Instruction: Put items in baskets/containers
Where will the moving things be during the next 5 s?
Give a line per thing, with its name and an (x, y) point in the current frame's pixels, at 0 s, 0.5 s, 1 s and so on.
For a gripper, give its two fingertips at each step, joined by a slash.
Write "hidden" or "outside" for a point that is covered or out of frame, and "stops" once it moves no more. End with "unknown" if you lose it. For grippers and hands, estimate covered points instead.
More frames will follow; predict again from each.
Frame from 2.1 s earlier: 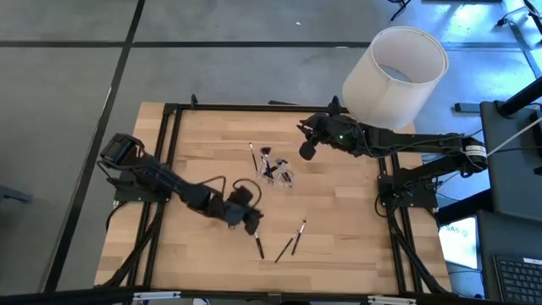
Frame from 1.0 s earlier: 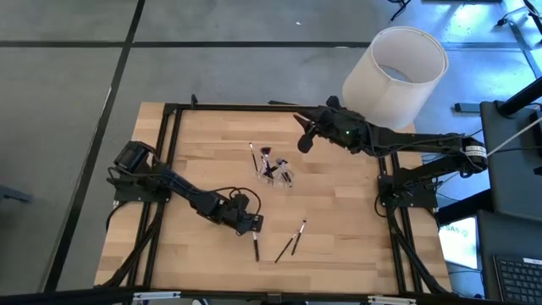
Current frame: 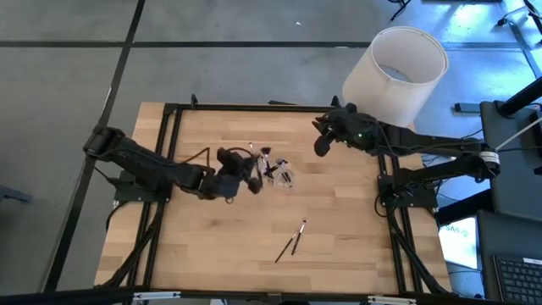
black makeup brush: (253, 176) (256, 159) stops
thin black makeup brush: (286, 247) (286, 247) (286, 247) (286, 247) (286, 247) (286, 247) (286, 247) (286, 247) (279, 250) (264, 260) (250, 269)
robot's left gripper: (258, 157)/(258, 157) (255, 140)/(255, 140) (252, 141)/(256, 143) (264, 161)/(268, 165) (300, 196)/(303, 201) (319, 209)/(322, 214) (309, 216)/(312, 221) (305, 219)/(308, 224) (299, 219)/(300, 219) (308, 200)/(308, 200) (278, 160)/(278, 160)
robot's right gripper: (313, 121)/(316, 118) (307, 120)/(309, 116) (310, 120)/(314, 116) (321, 127)/(324, 123) (328, 157)/(331, 154) (339, 191)/(341, 188) (342, 196)/(343, 192) (342, 193)/(343, 189) stops

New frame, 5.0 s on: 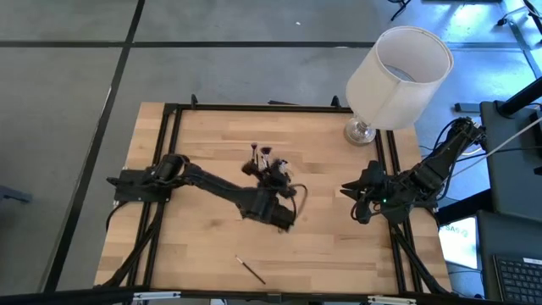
small black makeup brush: hidden hidden (224, 176) (195, 172) hidden hidden hidden hidden hidden hidden (183, 167)
thin black makeup brush: (250, 269) (241, 280) stops
robot's left gripper: (278, 160)/(278, 160) (256, 137)/(256, 137) (248, 135)/(252, 136) (232, 180)/(236, 183) (207, 182)/(209, 184) (185, 162)/(188, 163) (180, 160)/(183, 161) (177, 158)/(184, 161) (174, 162)/(181, 164) (177, 164)/(181, 165) (183, 165)/(184, 165)

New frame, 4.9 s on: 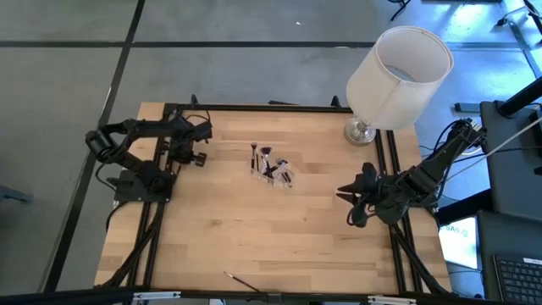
small black makeup brush: (181, 166) (192, 172) (235, 164) (243, 162) (252, 160) (256, 159) stops
thin black makeup brush: (241, 281) (241, 281) (241, 281) (241, 281) (241, 281) (241, 281) (241, 281) (241, 281) (241, 281) (241, 281) (243, 267)
robot's left gripper: (183, 165)/(184, 165) (193, 168)/(194, 169) (235, 156)/(236, 156) (250, 140)/(252, 141) (255, 150)/(257, 151) (252, 163)/(256, 167) (237, 238)/(237, 243) (241, 262)/(239, 269) (227, 267)/(225, 276) (223, 270)/(222, 275) (225, 259)/(224, 259)
robot's right gripper: (337, 195)/(338, 191) (337, 197)/(338, 192) (336, 197)/(338, 192) (336, 197)/(337, 193) (336, 197)/(337, 193) (337, 200)/(338, 195) (336, 201)/(337, 196) (330, 200)/(332, 195) stops

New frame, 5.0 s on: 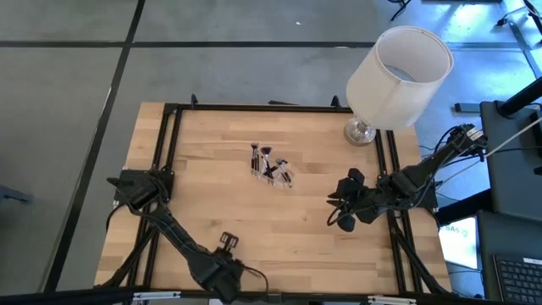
thin black makeup brush: (243, 267) (248, 231) (258, 188) (256, 163) hidden (252, 156) hidden hidden (252, 159) stops
robot's left gripper: (225, 259)/(224, 259) (232, 218)/(232, 218) (245, 174)/(245, 174) (241, 135)/(241, 135) (242, 136)/(242, 136) (248, 141)/(245, 141) (250, 137)/(250, 140) (263, 143)/(263, 143) (246, 145)/(246, 145) (238, 162)/(238, 162) (222, 160)/(222, 160)
robot's right gripper: (327, 202)/(328, 198) (327, 202)/(328, 198) (328, 202)/(329, 198) (328, 202)/(329, 197) (328, 202)/(329, 197) (328, 202)/(329, 197) (327, 201)/(328, 197) (331, 160)/(334, 156) (312, 176)/(312, 175) (321, 196)/(321, 196) (335, 182)/(335, 181)

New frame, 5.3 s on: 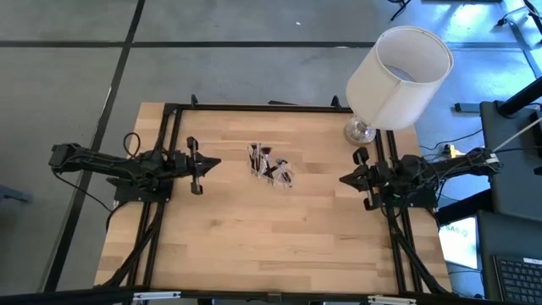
robot's left gripper: (221, 160)/(221, 160) (221, 159)/(221, 159) (216, 155)/(216, 155) (212, 155)/(212, 155) (213, 158)/(213, 158) (215, 162)/(215, 162) (214, 164)/(214, 164) (215, 168)/(215, 168) stops
robot's right gripper: (338, 181)/(338, 181) (338, 168)/(338, 167) (342, 178)/(341, 176) (342, 179)/(341, 177) (340, 182)/(340, 180) (340, 179)/(340, 177) (340, 170)/(340, 168) (345, 186)/(345, 184) (340, 169)/(340, 168) stops

